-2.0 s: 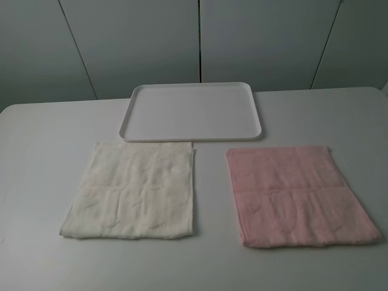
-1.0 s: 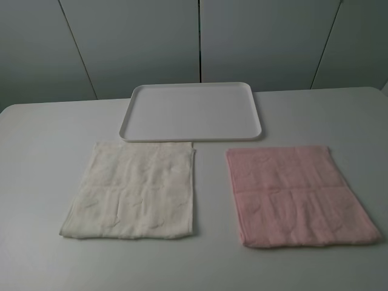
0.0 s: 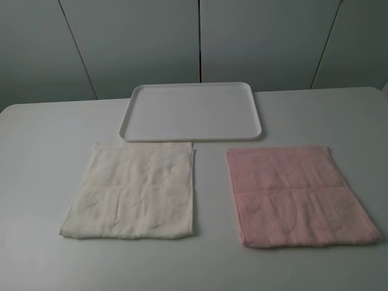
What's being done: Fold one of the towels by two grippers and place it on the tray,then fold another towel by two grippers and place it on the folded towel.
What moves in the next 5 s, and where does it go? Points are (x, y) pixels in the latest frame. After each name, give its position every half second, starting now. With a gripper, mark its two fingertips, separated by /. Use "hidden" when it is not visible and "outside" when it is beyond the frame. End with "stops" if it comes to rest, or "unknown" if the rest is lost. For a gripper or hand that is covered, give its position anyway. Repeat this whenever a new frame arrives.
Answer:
left gripper: outside outside (145, 81)/(137, 90) (210, 160)/(194, 157) (244, 252)/(238, 226) (254, 266)/(249, 236) (258, 261)/(252, 231) (253, 262)/(249, 232) stops

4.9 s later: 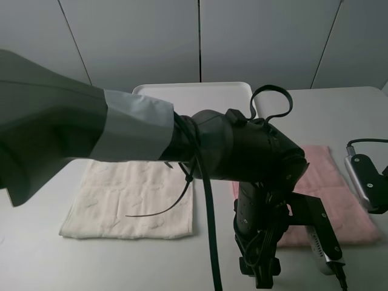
pink towel: (299, 196) (299, 196) (298, 198) (297, 199) (296, 199) (296, 199) (295, 199) (295, 199) (295, 187) (292, 172) (293, 161)
left gripper: (253, 262)/(249, 232) (253, 262)/(249, 232) (252, 262)/(249, 232) (251, 262)/(248, 232) (251, 260)/(248, 233) (250, 252)/(247, 234) (248, 244)/(247, 236) (248, 241)/(247, 236) (243, 215)/(242, 211) (245, 190)/(242, 186) (247, 163)/(244, 160)
right gripper: outside (383, 221)/(387, 247) (373, 223)/(377, 244) (362, 225)/(368, 241) (355, 227)/(360, 238) (354, 226)/(358, 236) (354, 225)/(357, 235) (354, 224)/(355, 234) (353, 212)/(353, 219) (352, 194)/(353, 199) (348, 162)/(349, 167)

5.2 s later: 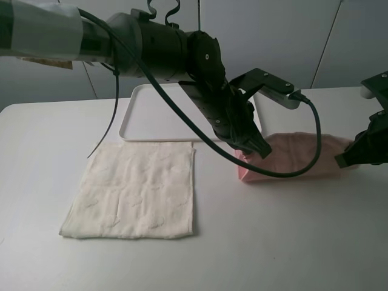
left gripper: (248, 155)/(244, 152) (249, 149)/(242, 146) (254, 150)/(241, 146) (249, 154)/(226, 149) (241, 159)/(207, 153) (241, 162)/(207, 155) (242, 166)/(210, 158) (243, 169)/(212, 158) stops
right gripper: (346, 150)/(347, 156) (332, 143)/(336, 148) (319, 138)/(327, 142) (323, 144)/(350, 145) (333, 153)/(384, 151) (330, 157)/(378, 154) (329, 160)/(376, 157) (328, 160)/(375, 156) (327, 161)/(371, 157) (323, 166)/(363, 163) (322, 168)/(355, 166)

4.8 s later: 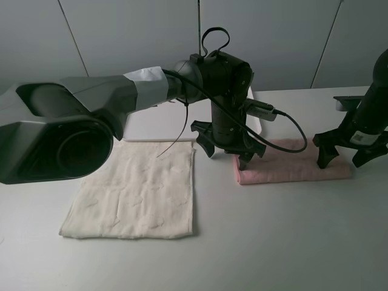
pink towel: (292, 161) (292, 161) (292, 161) (292, 161) (292, 159) (281, 158) (274, 160) (266, 162) (260, 163) (258, 162) (257, 161)
left gripper: (241, 170)/(210, 158) (241, 170)/(210, 158) (242, 170)/(211, 158) (242, 171)/(211, 158) (242, 171)/(211, 158) (240, 171)/(210, 158) (239, 170)/(208, 158) (237, 169)/(207, 158) (235, 162)/(205, 153) (235, 124)/(204, 121) (234, 101)/(202, 102)
right gripper: (321, 168)/(356, 167) (324, 167)/(351, 166) (328, 167)/(344, 162) (331, 165)/(339, 160) (328, 151)/(335, 147) (301, 142)/(308, 142) (287, 146)/(293, 147) (273, 149)/(278, 152) (262, 151)/(265, 156) (261, 150)/(264, 155) (262, 150)/(267, 156)

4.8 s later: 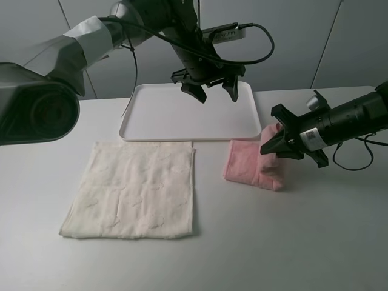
pink towel: (257, 161) (257, 161) (257, 162) (256, 162) (253, 163) (250, 156) (245, 116) (213, 71) (186, 77) (186, 102) (189, 108)
left gripper: (235, 101)/(203, 102) (232, 101)/(201, 101) (230, 100)/(200, 100) (230, 99)/(199, 99) (235, 99)/(205, 99) (231, 100)/(201, 99) (185, 104)/(155, 97) (133, 115)/(102, 110) (134, 132)/(105, 127) (135, 133)/(106, 128) (132, 135)/(103, 129)
right gripper: (261, 150)/(263, 154) (264, 150)/(273, 159) (268, 151)/(283, 165) (269, 153)/(288, 169) (264, 157)/(274, 167) (259, 153)/(262, 157) (254, 110)/(256, 115) (223, 63)/(224, 68) (194, 70)/(196, 75) (191, 93)/(202, 103) (202, 82)/(222, 94)

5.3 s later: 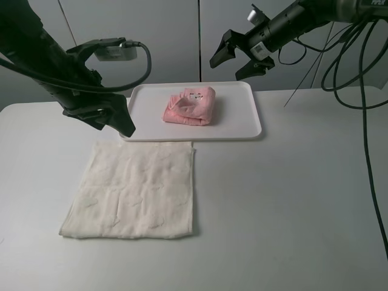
left gripper: (130, 136)/(101, 129) (91, 136)/(68, 121) (64, 179)/(54, 150) (53, 222)/(44, 196) (54, 252)/(51, 223) (59, 256)/(60, 226) (60, 259)/(62, 229) (60, 260)/(62, 229) (59, 260)/(62, 230) (60, 259)/(62, 231) (63, 254)/(65, 236)
right gripper: (212, 67)/(236, 78) (227, 83)/(252, 90) (201, 142)/(205, 151) (177, 186)/(175, 206) (175, 211)/(172, 236) (178, 215)/(176, 240) (182, 217)/(180, 243) (188, 221)/(188, 248) (186, 228)/(185, 252) (185, 231)/(184, 241) (184, 233)/(184, 238)

